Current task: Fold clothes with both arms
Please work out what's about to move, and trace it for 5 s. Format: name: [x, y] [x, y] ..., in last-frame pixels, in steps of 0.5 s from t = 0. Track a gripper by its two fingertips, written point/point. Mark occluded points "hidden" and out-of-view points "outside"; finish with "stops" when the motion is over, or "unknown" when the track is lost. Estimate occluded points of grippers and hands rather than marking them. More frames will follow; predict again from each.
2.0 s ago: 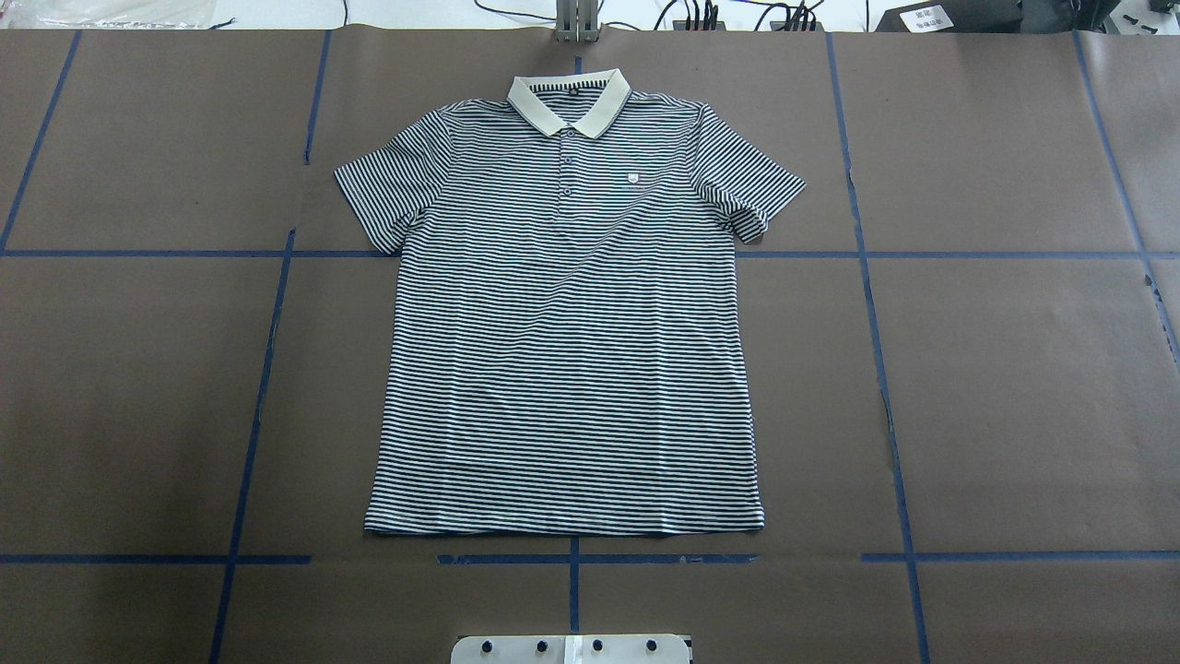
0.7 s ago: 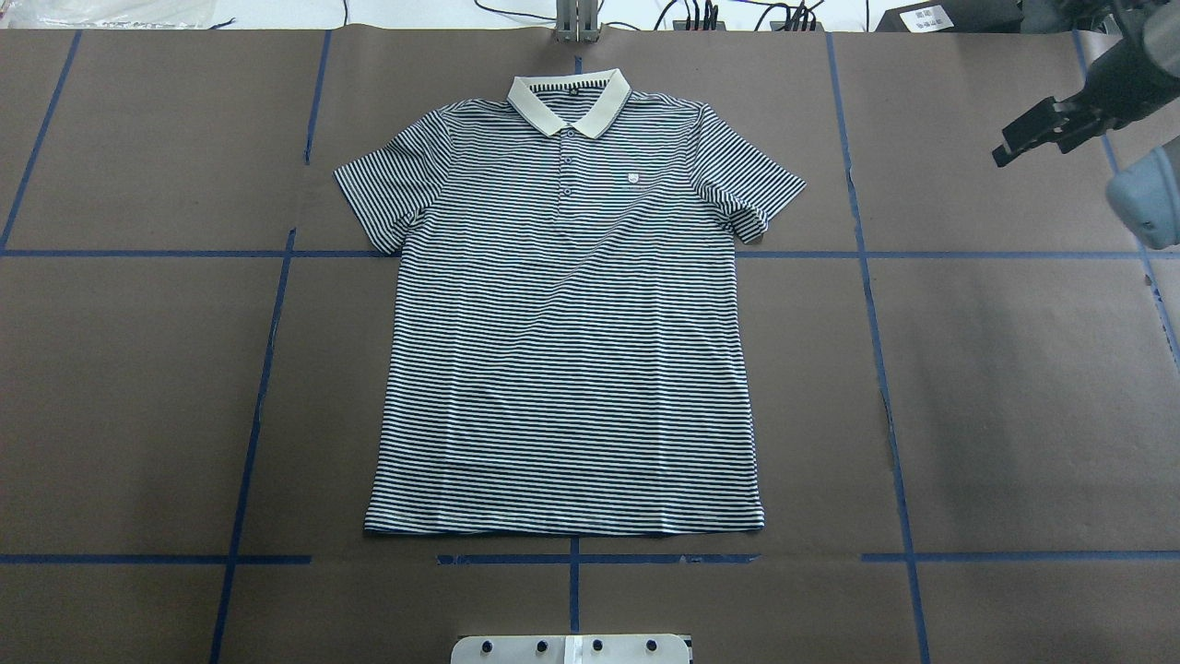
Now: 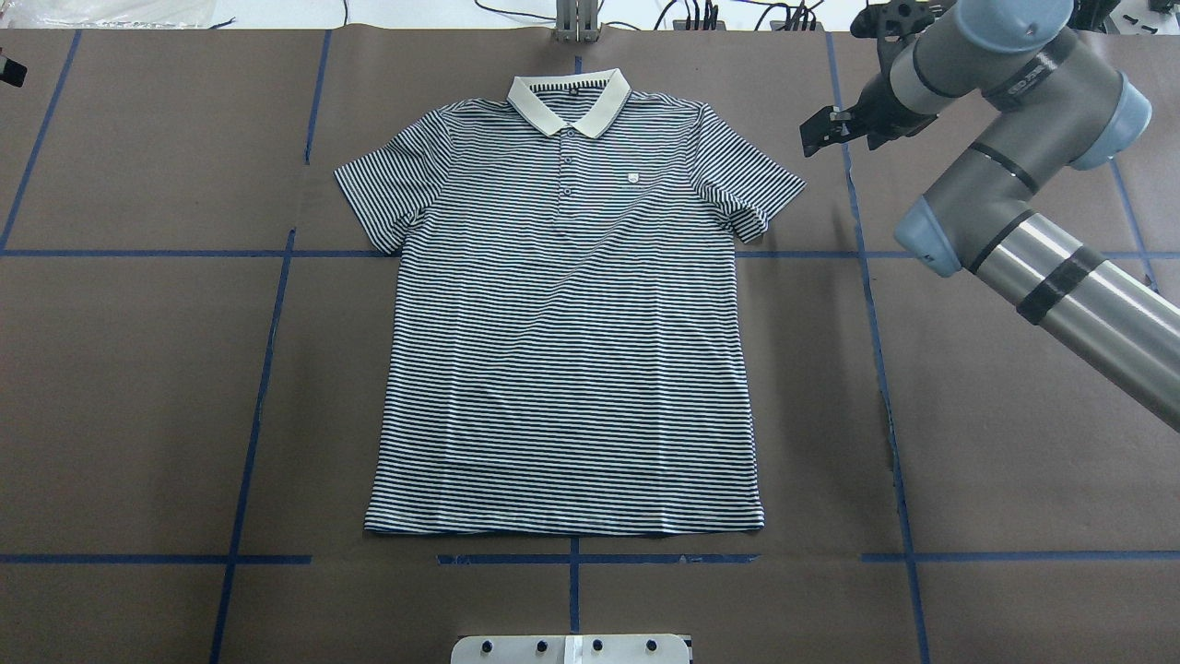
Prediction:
robot's left gripper: outside/[19, 80] outside/[35, 75] outside/[37, 70] outside/[38, 68] outside/[39, 66] outside/[40, 66] outside/[38, 67] outside/[40, 66] outside/[41, 66] outside/[42, 63] outside/[49, 43]
robot's right gripper: [809, 150]/[869, 143] [763, 169]/[820, 165] [765, 184]/[819, 179] [774, 187]/[814, 184] [788, 179]/[791, 179] [749, 161]/[751, 161] [658, 157]/[660, 157] [618, 163]/[620, 163] [595, 169]/[616, 164] [547, 173]/[606, 164] [608, 131]/[670, 125]

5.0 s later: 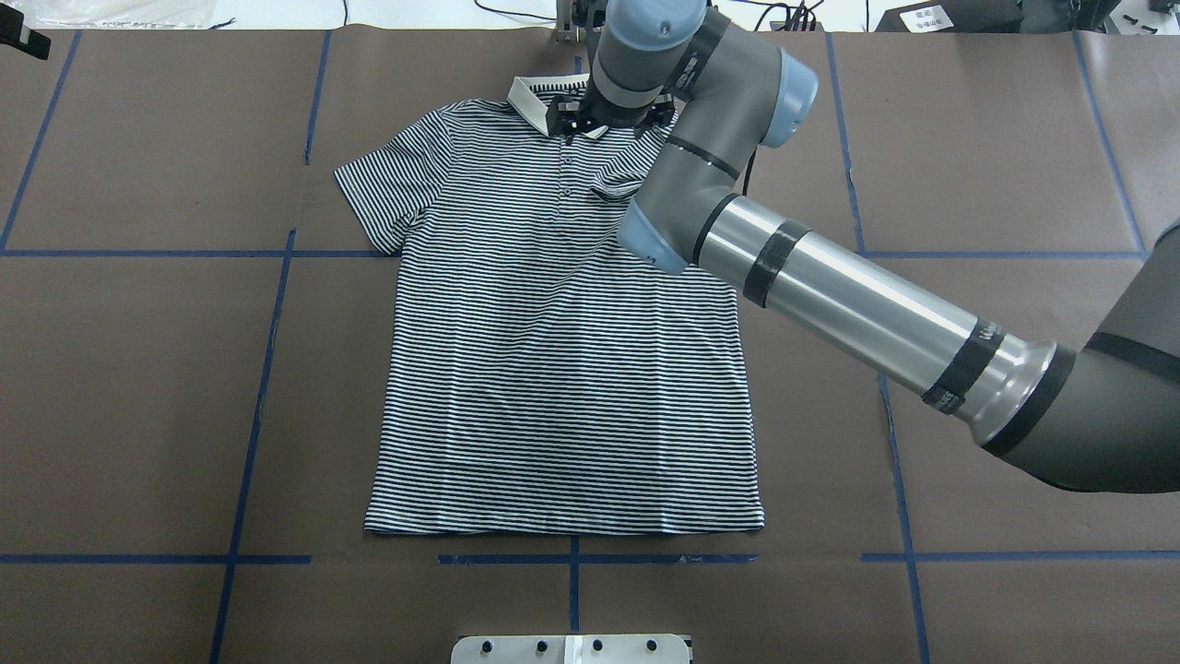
robot's left gripper: outside/[49, 43] outside/[52, 36] outside/[52, 36] outside/[53, 36] outside/[53, 35] outside/[53, 34] outside/[57, 32] [114, 69]/[185, 71] [245, 112]/[308, 104] [307, 150]/[368, 144] [320, 166]/[377, 163]
robot's right gripper: [610, 132]/[672, 125] [648, 160]/[707, 154] [647, 175]/[705, 167] [642, 190]/[700, 181] [628, 207]/[685, 198] [595, 233]/[653, 225] [576, 245]/[636, 237] [614, 198]/[687, 194] [697, 183]/[773, 174] stops

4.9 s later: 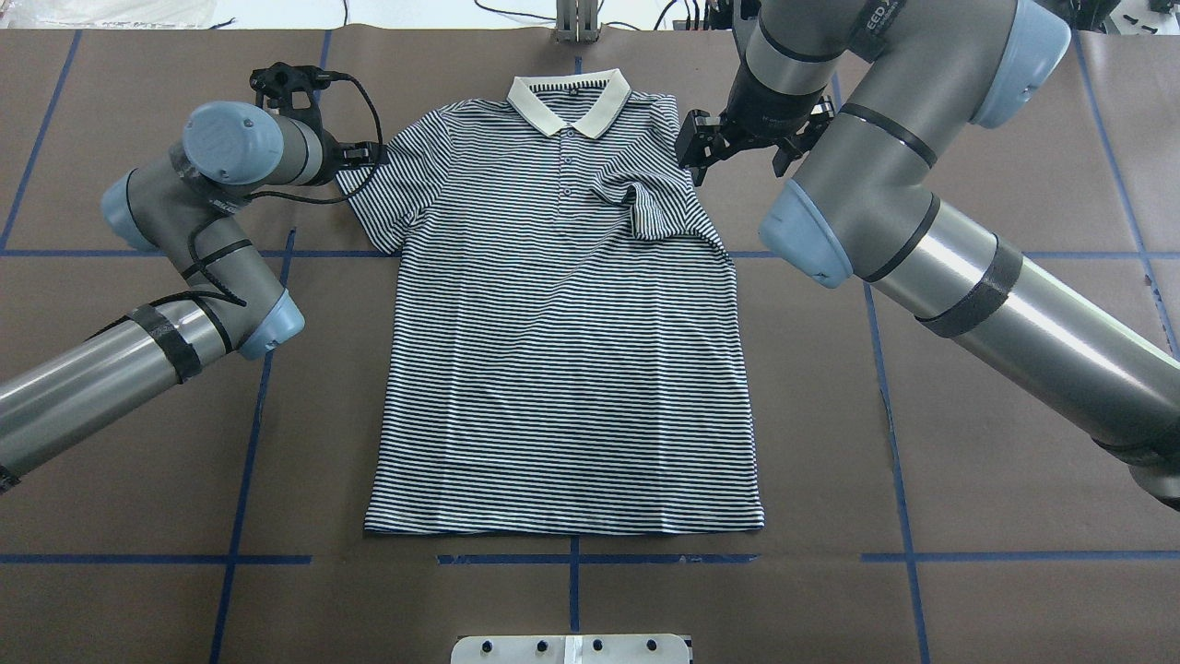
robot's left gripper: [319, 165]/[376, 161] [319, 164]/[376, 165] [322, 165]/[374, 166] [325, 167]/[374, 168] [328, 170]/[372, 171] [351, 168]/[361, 168] [397, 142]/[399, 142] [497, 170]/[498, 170] [526, 169]/[528, 168] [515, 165]/[551, 156] [486, 189]/[549, 176]
robot's right gripper: [698, 180]/[772, 171] [693, 178]/[767, 169] [693, 178]/[766, 169] [691, 178]/[764, 169] [690, 178]/[764, 169] [690, 178]/[763, 169] [690, 182]/[763, 172] [688, 183]/[762, 174] [687, 185]/[761, 177] [687, 187]/[760, 179] [678, 232]/[754, 231]

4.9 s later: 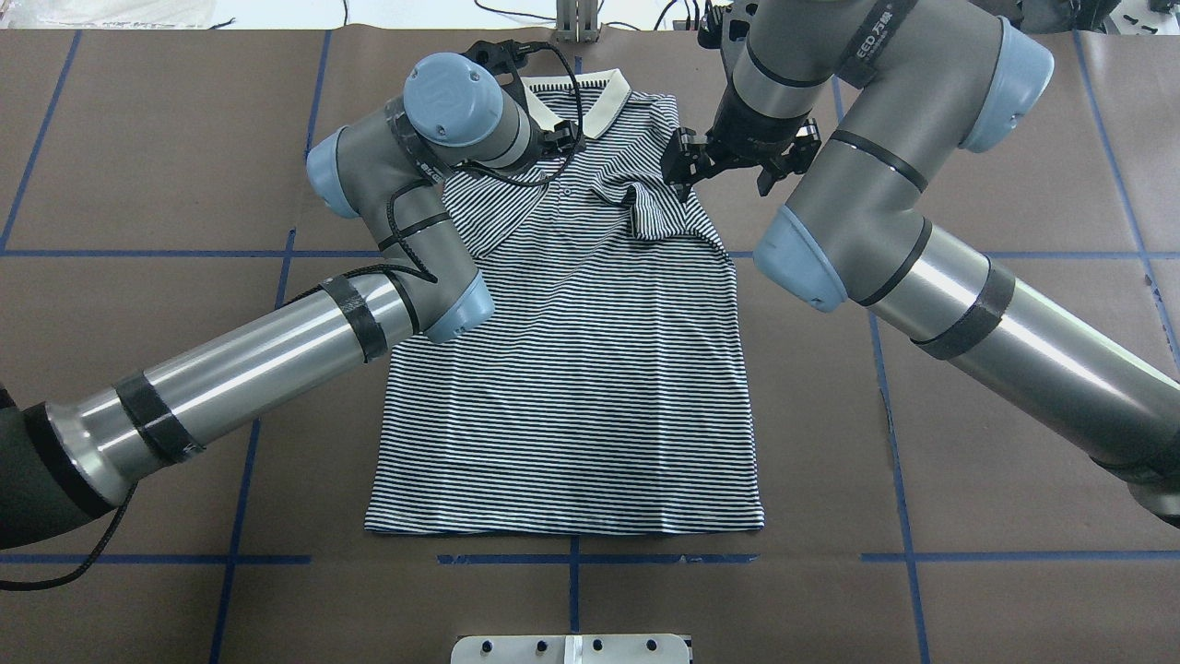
robot's left gripper: [500, 180]/[561, 166] [397, 220]/[468, 219] [284, 257]/[360, 269] [273, 266]/[350, 278] [272, 266]/[350, 279] [270, 268]/[348, 280] [270, 267]/[348, 280] [271, 268]/[349, 280] [287, 299]/[366, 291] [297, 317]/[376, 306] [297, 320]/[377, 308]
robot's right gripper: [679, 214]/[754, 210] [684, 312]/[760, 313] [686, 423]/[756, 431] [704, 482]/[774, 492] [709, 496]/[778, 505] [713, 497]/[775, 505] [732, 493]/[758, 497] [743, 493]/[743, 493] [744, 490]/[744, 490] [727, 491]/[770, 497] [727, 494]/[798, 505]

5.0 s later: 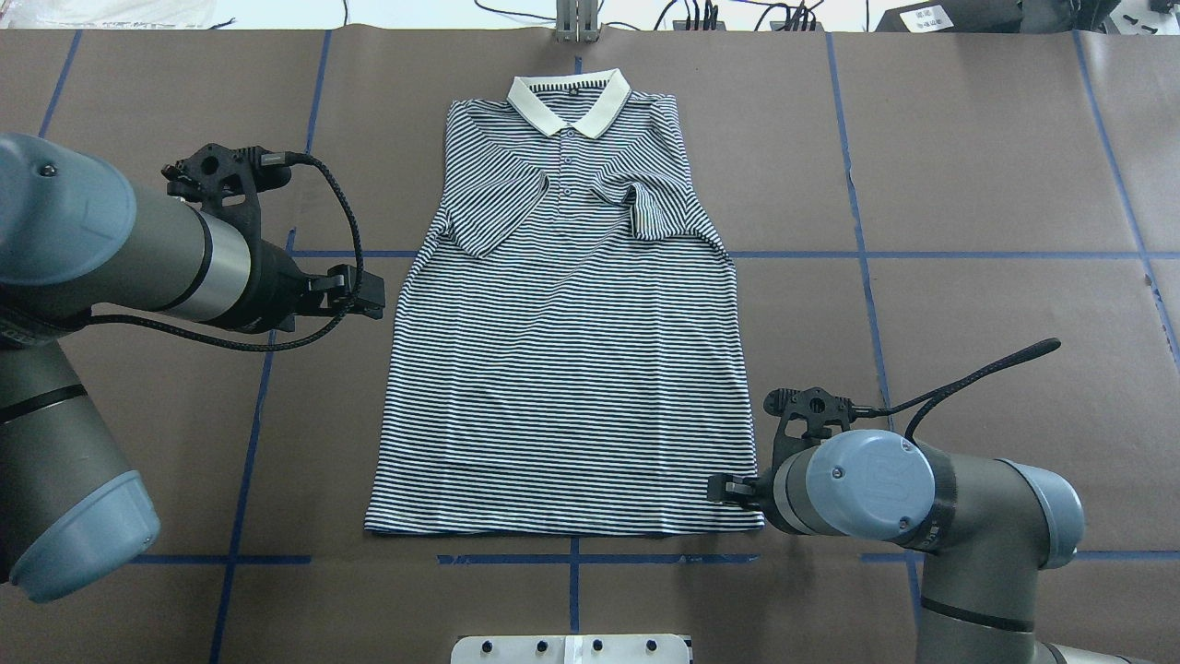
robot's left gripper: [297, 320]/[377, 308] [297, 320]/[377, 309] [297, 319]/[377, 309] [298, 319]/[378, 308] [298, 319]/[378, 308] [300, 320]/[379, 309] [334, 395]/[411, 372] [343, 505]/[417, 473] [331, 524]/[402, 493] [340, 537]/[410, 507] [343, 537]/[409, 509]
robot's right gripper: [727, 494]/[799, 505] [724, 505]/[796, 516] [722, 511]/[794, 522] [723, 513]/[792, 523] [744, 518]/[764, 521] [752, 519]/[753, 520] [746, 512]/[747, 513] [741, 508]/[742, 508] [742, 503]/[743, 503] stops

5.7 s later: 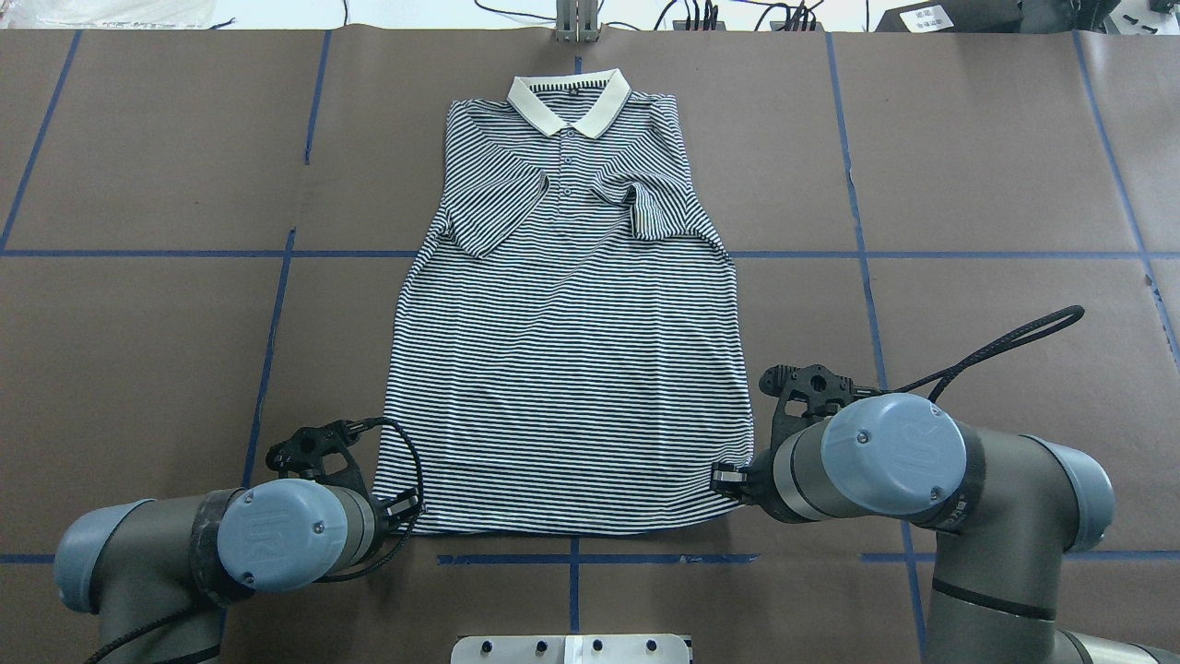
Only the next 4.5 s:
striped polo shirt: [566, 319] [565, 319] [564, 319] [568, 322] [574, 386] [572, 418] [572, 361] [571, 320] [566, 294] [566, 282]
robot's left gripper: [356, 532]/[405, 512] [369, 528]/[399, 515] [389, 521]/[392, 520] [399, 521]/[401, 520] [395, 591]/[398, 590] [387, 623]/[390, 622] [373, 477]/[375, 476] [379, 329]/[381, 328] [386, 235]/[389, 234] [387, 213]/[389, 212]
robot's right gripper: [744, 493]/[746, 493] [745, 492]/[747, 492] [747, 491]/[748, 491] [764, 501]/[765, 501] [801, 577]/[802, 578] [802, 572]/[803, 573] [774, 402]/[775, 402] [755, 271]/[757, 271] [726, 193]/[727, 193] [709, 161]/[710, 161]

